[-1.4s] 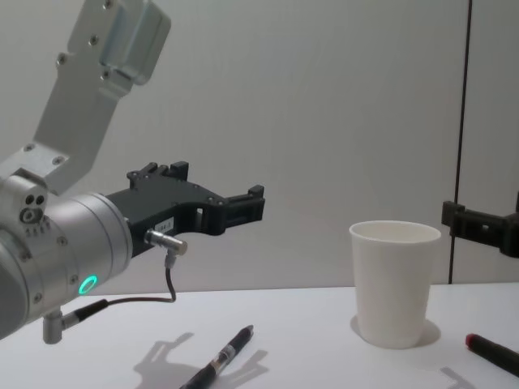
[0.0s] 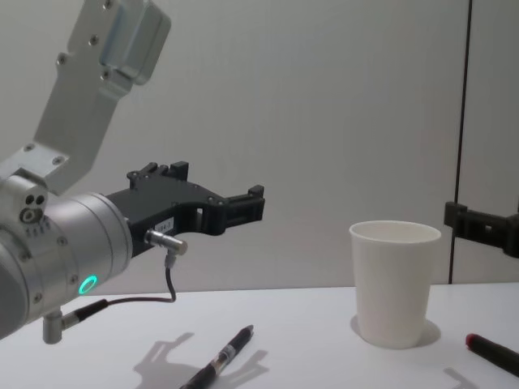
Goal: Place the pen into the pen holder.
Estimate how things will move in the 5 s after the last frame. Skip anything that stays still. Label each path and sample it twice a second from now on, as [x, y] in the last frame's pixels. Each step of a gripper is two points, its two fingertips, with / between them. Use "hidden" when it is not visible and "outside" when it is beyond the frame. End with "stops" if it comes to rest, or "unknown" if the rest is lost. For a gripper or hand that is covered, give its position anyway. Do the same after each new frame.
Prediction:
right gripper: [450, 212]/[517, 201] outside outside outside outside outside [484, 377]/[517, 362] [480, 380]/[517, 364] [482, 379]/[517, 365] [497, 375]/[517, 365] [511, 372]/[517, 365]

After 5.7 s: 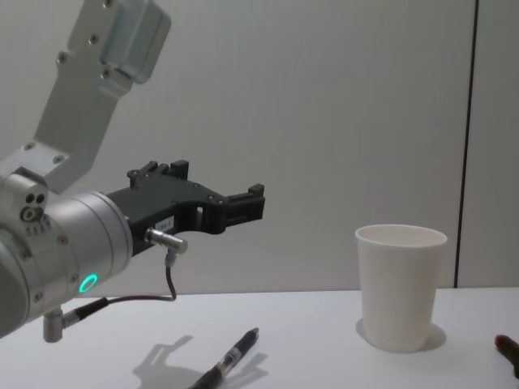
black marker with red tip: [517, 361] [517, 358] [517, 345] [517, 317] [517, 255] [517, 185] [509, 125] [459, 122] [409, 119] [385, 145] [371, 174]
black ballpoint pen: [217, 373] [212, 370] [209, 368] [208, 367] [208, 369] [211, 370] stops
white paper cup: [399, 287] [393, 284] stops
right gripper: [517, 369]/[517, 363] [517, 367]/[517, 361] [517, 362]/[517, 356] [517, 343]/[517, 338] [517, 277]/[517, 272] [514, 193]/[517, 187] [490, 106]/[509, 99] [439, 102]/[458, 95] [388, 98]/[407, 91] [362, 122]/[380, 115] [345, 149]/[363, 142]

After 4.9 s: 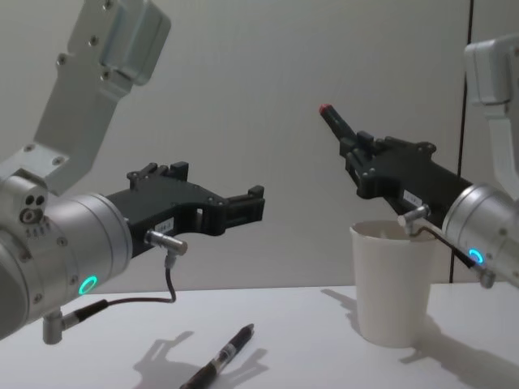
black marker with red tip: [371, 172] [368, 182] [384, 251] [378, 255] stops
white paper cup: [393, 283] [387, 280] stops
left gripper: [182, 170]/[258, 194] [182, 170]/[258, 194] [182, 170]/[258, 194] [182, 170]/[258, 194] [182, 170]/[258, 194] [182, 170]/[258, 194] [182, 170]/[258, 194] [182, 171]/[258, 195] [183, 172]/[259, 196] [185, 180]/[260, 203] [190, 216]/[264, 238]
right gripper: [345, 147]/[364, 139] [341, 160]/[360, 153] [336, 169]/[367, 156] [329, 166]/[380, 147] [343, 146]/[404, 129] [371, 146]/[435, 134] [400, 169]/[468, 157] [423, 188]/[493, 177] [437, 201]/[508, 190] [448, 211]/[517, 200] [448, 211]/[517, 200]

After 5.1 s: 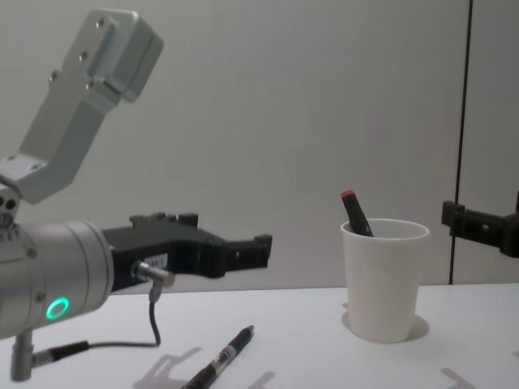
left gripper: [191, 223]/[264, 245] [188, 278]/[264, 295] [179, 321]/[257, 332] [169, 347]/[248, 353] [172, 352]/[250, 360] [177, 352]/[255, 362] [177, 351]/[255, 363] [176, 351]/[254, 363] [177, 351]/[255, 365] [182, 353]/[262, 371] [185, 355]/[263, 373]

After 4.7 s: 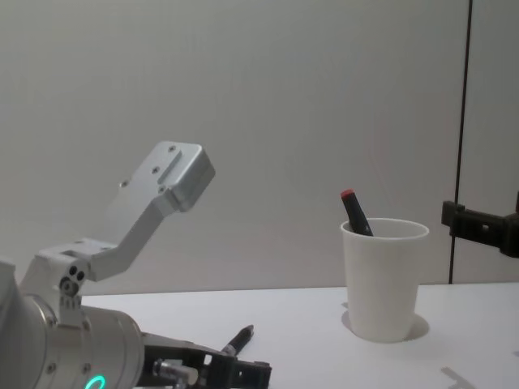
black ballpoint pen: [212, 370] [212, 370] [212, 370] [212, 370] [214, 370] [214, 366] [205, 301] [204, 221] [247, 191] [290, 162] [327, 139]
left gripper: [184, 354]/[264, 373] [185, 356]/[262, 374] [189, 357]/[257, 374] [203, 359]/[242, 370] [211, 361]/[229, 366] [212, 357]/[224, 361] [202, 297]/[213, 300] [196, 221]/[208, 224] [239, 191]/[250, 193] [281, 162]/[292, 162] [317, 139]/[329, 139]

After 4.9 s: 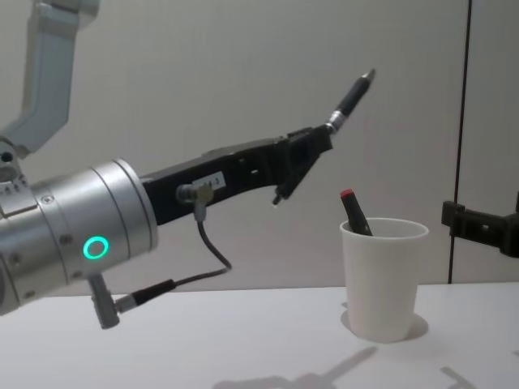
black ballpoint pen: [324, 138] [338, 143] [351, 148] [359, 151] [360, 151] [360, 151] [360, 151] [360, 151] [360, 151] [360, 151] [364, 156]
left gripper: [315, 138]/[326, 138] [327, 143]/[339, 144] [340, 149]/[352, 150] [347, 152]/[359, 153] [348, 152]/[360, 153] [348, 152]/[360, 153] [348, 152]/[360, 153] [348, 152]/[360, 153] [348, 152]/[360, 153] [348, 152]/[360, 153] [342, 152]/[359, 154]
right gripper: [448, 211]/[517, 200] [445, 194]/[508, 191] [443, 177]/[497, 182] [449, 146]/[491, 170] [465, 96]/[493, 154] [445, 72]/[468, 150] [401, 82]/[429, 160] [372, 91]/[403, 162] [359, 92]/[390, 155] [360, 104]/[381, 142] [366, 114]/[377, 133]

